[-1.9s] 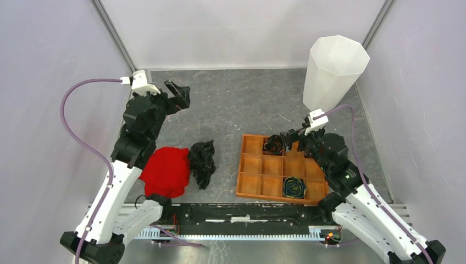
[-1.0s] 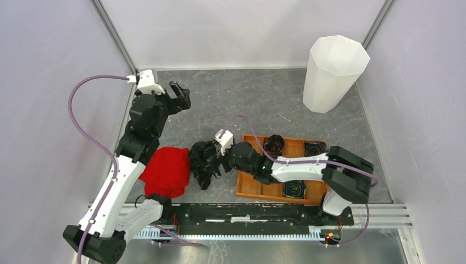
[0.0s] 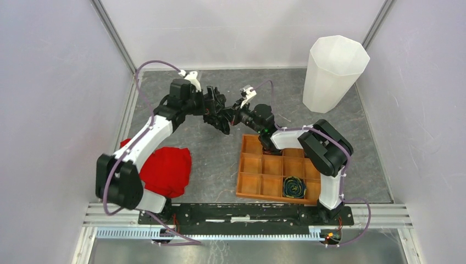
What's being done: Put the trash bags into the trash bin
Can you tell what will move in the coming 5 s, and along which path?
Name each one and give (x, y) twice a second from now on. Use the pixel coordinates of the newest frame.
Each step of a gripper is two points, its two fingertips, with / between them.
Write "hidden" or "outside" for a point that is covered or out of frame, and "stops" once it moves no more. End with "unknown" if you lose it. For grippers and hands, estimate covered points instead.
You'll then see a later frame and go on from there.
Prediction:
black plastic trash bag: (216, 112) (221, 112) (214, 109) (212, 108) (218, 109) (224, 111) (229, 113) (229, 113) (230, 114) (230, 113) (223, 109)
robot's left gripper: (204, 107)/(221, 106) (212, 113)/(223, 111) (215, 112)/(215, 112) (207, 96)/(207, 96) (219, 101)/(219, 101) (196, 97)/(198, 97) (201, 106)/(202, 105) (200, 119)/(213, 114) (202, 127)/(208, 122) (208, 127)/(208, 127) (200, 93)/(200, 93)
robot's right gripper: (220, 110)/(220, 110) (225, 112)/(225, 112) (223, 117)/(226, 115) (228, 115)/(240, 108) (223, 116)/(226, 114) (249, 106)/(249, 106) (247, 108)/(249, 108) (245, 111)/(253, 107) (254, 113)/(254, 113) (255, 113)/(255, 113) (236, 116)/(242, 111)

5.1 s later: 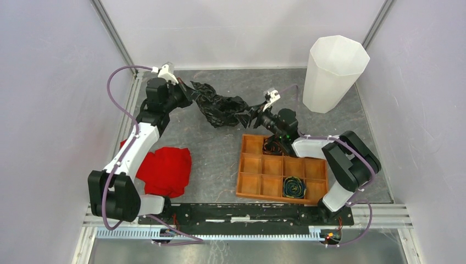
black plastic trash bag: (220, 107) (216, 108) (213, 110) (211, 111) (214, 54) (212, 92) (203, 101) (202, 128) (198, 128) (200, 128) (201, 132)
robot's left gripper: (199, 92)/(199, 92) (200, 95)/(200, 95) (201, 95)/(201, 95) (192, 100)/(192, 100) (187, 44)/(187, 44) (181, 133)/(181, 133) (156, 84)/(156, 84) (165, 129)/(165, 129) (159, 117)/(159, 117) (181, 114)/(181, 114) (188, 107)/(188, 107)
robot's right gripper: (236, 114)/(246, 108) (234, 100)/(246, 101) (227, 112)/(231, 112) (231, 113)/(231, 113) (249, 50)/(249, 50) (245, 127)/(245, 127) (243, 84)/(243, 84) (229, 140)/(230, 139) (228, 132)/(240, 120) (224, 124)/(232, 110) (203, 110)/(208, 93)

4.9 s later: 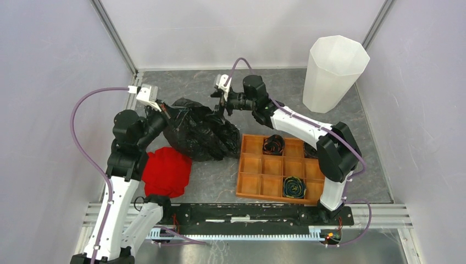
black plastic trash bag: (201, 131) (199, 136) (198, 134) (202, 123) (193, 104) (201, 115) (202, 117) (207, 113) (221, 102) (229, 101) (230, 103)
robot's left gripper: (187, 107)/(187, 107) (188, 105)/(188, 105) (188, 101)/(188, 101) (179, 93)/(179, 93) (176, 65)/(176, 65) (196, 107)/(196, 107) (197, 109)/(197, 109) (194, 107)/(200, 107) (179, 110)/(197, 105) (208, 121)/(220, 116) (217, 122)/(229, 120)
robot's right gripper: (206, 115)/(211, 97) (195, 109)/(197, 98) (194, 102)/(194, 102) (222, 65)/(222, 65) (224, 68)/(228, 65) (210, 113)/(217, 94) (201, 111)/(200, 93) (198, 107)/(198, 107) (257, 82)/(257, 82) (266, 87)/(266, 87) (262, 88)/(262, 88)

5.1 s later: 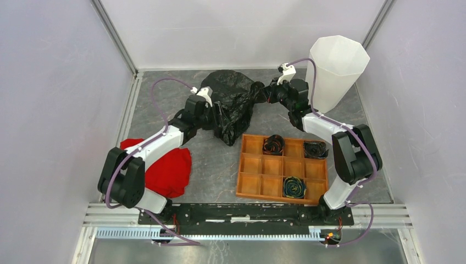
black plastic trash bag: (230, 103) (232, 101) (223, 60) (226, 71) (226, 76) (224, 112) (217, 117) (213, 120) (215, 106) (223, 106) (228, 107)
robot's left gripper: (218, 122)/(228, 121) (216, 115)/(216, 115) (191, 76)/(191, 76) (206, 92)/(206, 92) (181, 73)/(181, 73) (196, 128)/(196, 128) (197, 119)/(197, 119) (193, 105)/(193, 105) (184, 77)/(184, 77) (174, 65)/(174, 65) (169, 100)/(187, 91)
robot's right gripper: (262, 88)/(262, 88) (261, 77)/(261, 77) (266, 50)/(266, 50) (256, 79)/(256, 79) (262, 53)/(262, 53) (252, 115)/(252, 115) (241, 110)/(241, 110) (234, 123)/(234, 123) (256, 87)/(256, 87) (259, 68)/(259, 68) (264, 69)/(264, 69)

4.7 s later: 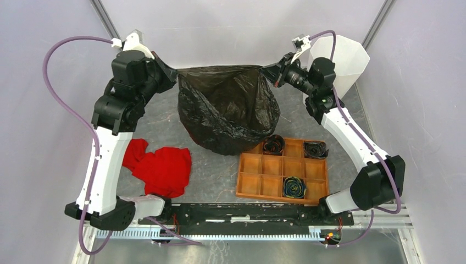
black plastic trash bag: (227, 107) (229, 107) (230, 107) (231, 105) (230, 98) (206, 82) (184, 80) (186, 95) (197, 107) stops
robot's left gripper: (176, 71)/(176, 71) (185, 122)/(201, 115) (207, 127)/(215, 121) (209, 115)/(216, 109) (214, 105)/(214, 105) (154, 46)/(154, 46) (143, 72)/(143, 72) (152, 99)/(152, 99) (173, 114)/(173, 114) (176, 114)/(176, 114) (177, 115)/(177, 115)
robot's right gripper: (259, 69)/(259, 69) (266, 65)/(266, 65) (266, 68)/(266, 68) (266, 67)/(266, 67) (267, 67)/(267, 67) (258, 52)/(258, 52) (228, 56)/(228, 56) (229, 80)/(232, 79) (248, 101)/(260, 96) (292, 73)/(316, 67) (308, 64)/(326, 59)

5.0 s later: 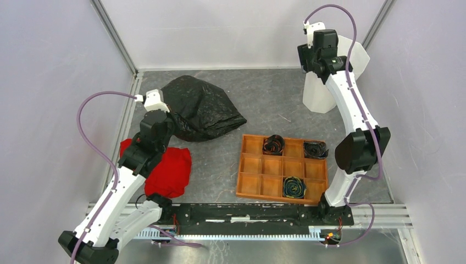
black plastic trash bag: (199, 108) (199, 108) (199, 108) (196, 109) (195, 109) (195, 109) (192, 109) (190, 109) (188, 106) (195, 92) (229, 73)
white octagonal trash bin: (333, 72) (333, 73) (301, 78) (281, 87) stops
robot's left gripper: (177, 115)/(177, 115) (178, 115)/(178, 115) (175, 114)/(175, 114) (172, 114)/(172, 114) (170, 114)/(170, 114) (170, 114)/(170, 114) (162, 113)/(162, 113) (160, 114)/(160, 114) (160, 114)/(160, 114) (176, 80)/(176, 80) (184, 31)/(184, 31)
robot's right gripper: (308, 65)/(325, 60) (314, 61)/(314, 61) (282, 67)/(282, 67) (259, 86)/(259, 86) (258, 86)/(261, 84) (241, 74)/(258, 59) (223, 146)/(228, 127) (208, 145)/(211, 128) (204, 129)/(206, 123) (212, 82)/(212, 82) (274, 39)/(274, 39)

